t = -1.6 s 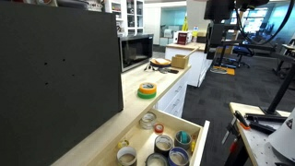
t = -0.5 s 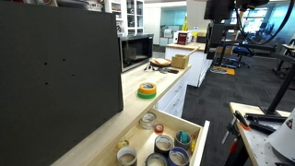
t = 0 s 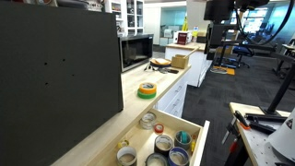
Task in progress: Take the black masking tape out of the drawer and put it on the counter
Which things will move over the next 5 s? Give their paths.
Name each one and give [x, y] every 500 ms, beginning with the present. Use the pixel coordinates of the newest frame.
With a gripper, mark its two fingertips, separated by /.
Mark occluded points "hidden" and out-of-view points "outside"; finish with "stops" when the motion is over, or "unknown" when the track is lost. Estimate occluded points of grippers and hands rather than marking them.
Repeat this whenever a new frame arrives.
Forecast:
gripper: [206, 54]/[209, 60] [193, 63]/[194, 70] [182, 75]/[181, 83] [180, 81]/[179, 90] [179, 87]/[179, 97] [177, 103]/[178, 115] [173, 112]/[174, 125] [171, 114]/[173, 127] [167, 112]/[168, 126] [164, 117]/[165, 131] [160, 123]/[162, 137]

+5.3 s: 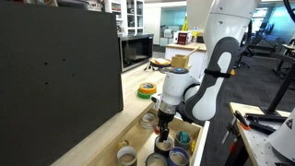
black tape roll: [164, 145] [164, 145] [163, 146] [162, 145] [161, 145] [166, 142] [166, 127] [160, 103] [151, 86] [143, 83] [137, 86]
gripper: [159, 126]/[161, 141] [159, 132]/[160, 144] [159, 138]/[159, 143] [159, 142]/[160, 143] [159, 139]/[159, 140] [164, 135]/[164, 136] [163, 121]/[163, 122] [158, 98]/[158, 99] [150, 80]/[150, 81] [142, 78]/[142, 79] [137, 82]/[137, 83]

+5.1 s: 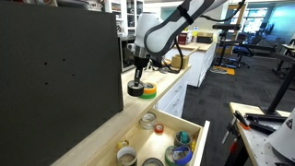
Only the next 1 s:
black tape roll: [136, 89] [135, 98] [135, 99]
gripper: [137, 85]/[136, 85] [136, 92]/[136, 94] [134, 87]/[132, 93]

